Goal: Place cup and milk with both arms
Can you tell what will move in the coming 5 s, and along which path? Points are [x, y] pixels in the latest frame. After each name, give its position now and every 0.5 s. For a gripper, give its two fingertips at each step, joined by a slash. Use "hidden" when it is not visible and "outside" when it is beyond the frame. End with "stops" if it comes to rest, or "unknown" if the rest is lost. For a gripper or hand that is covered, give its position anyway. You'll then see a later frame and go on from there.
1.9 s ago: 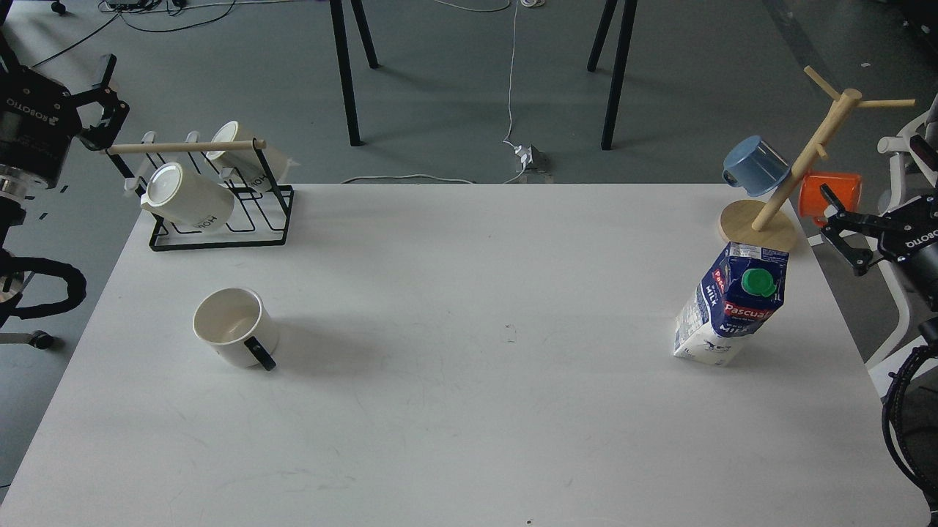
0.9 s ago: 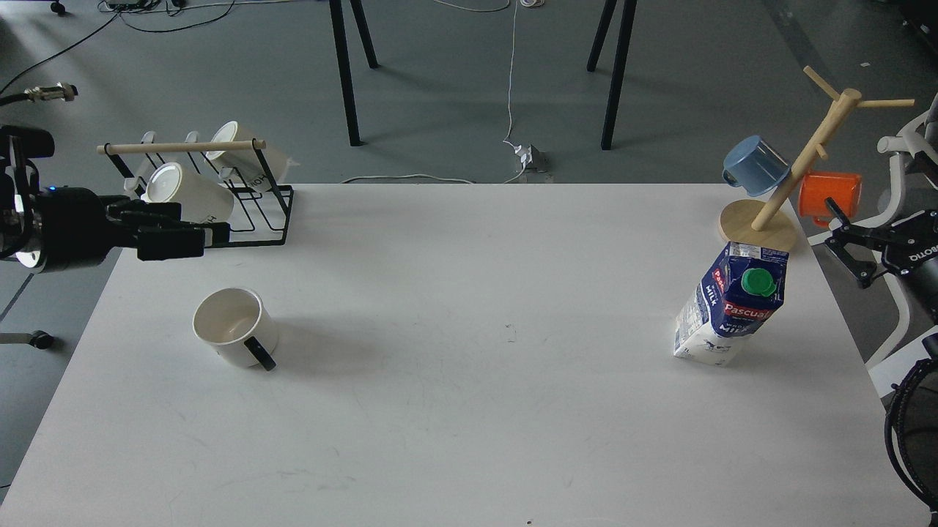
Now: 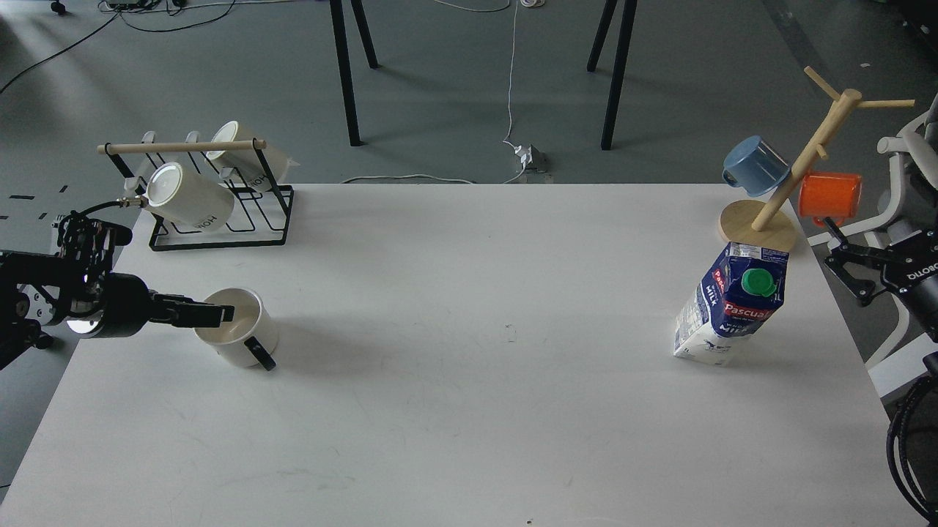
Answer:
white mug with black handle: [236, 328] [236, 328] [236, 328] [264, 293] [303, 245] [421, 303] [461, 345] [459, 350] [455, 358] stops
robot's left gripper: [187, 340]/[140, 312] [197, 333]/[161, 309] [186, 342]/[166, 326] [179, 336]/[178, 335] [252, 241]/[251, 239] [403, 303]/[402, 301] [421, 334]/[416, 327] [419, 349]/[404, 326] [431, 219]/[398, 217] [168, 25]/[216, 85] [144, 53]/[193, 111]
robot's right gripper: [912, 180]/[831, 219] [911, 186]/[830, 225] [911, 192]/[831, 231] [912, 198]/[832, 236] outside/[863, 228] outside/[894, 235] outside/[894, 237] outside/[892, 241] outside/[901, 272] [868, 353]/[798, 381] [756, 353]/[694, 376]

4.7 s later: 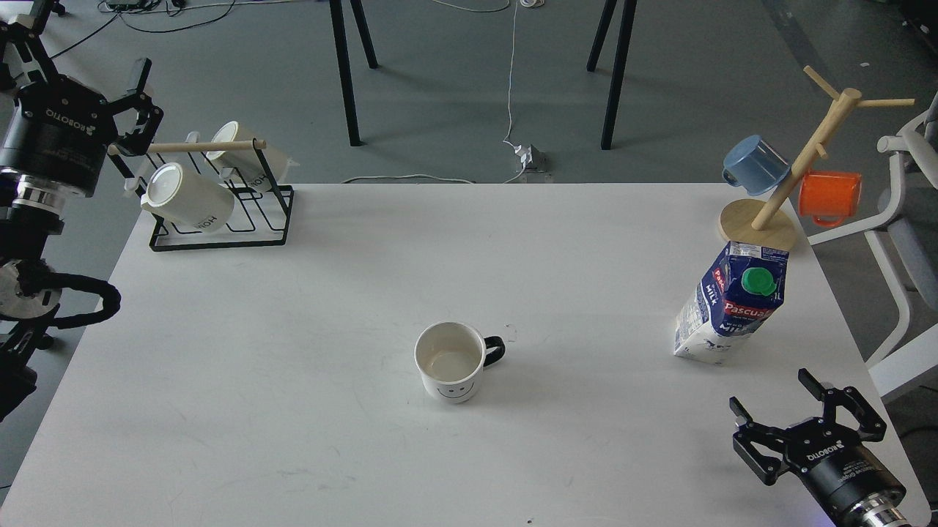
blue and white milk carton: [728, 303] [728, 302] [730, 299] [730, 299] [730, 299] [729, 298] [723, 296] [705, 289] [586, 299] [552, 318] [556, 335]
robot's left gripper: [150, 38]/[200, 97] [145, 55]/[193, 112] [142, 68]/[189, 124] [141, 72]/[187, 127] [139, 76]/[184, 131] [140, 81]/[185, 136] [139, 90]/[182, 144] stops
robot's right gripper: [807, 373]/[743, 398] [755, 329]/[693, 351] [764, 321]/[701, 341] [783, 322]/[719, 339] [783, 315]/[719, 331] [766, 302]/[702, 317] [741, 299]/[711, 305] [726, 291]/[701, 297] [595, 295]/[573, 308] [571, 317]/[545, 333] [590, 324]/[539, 357]

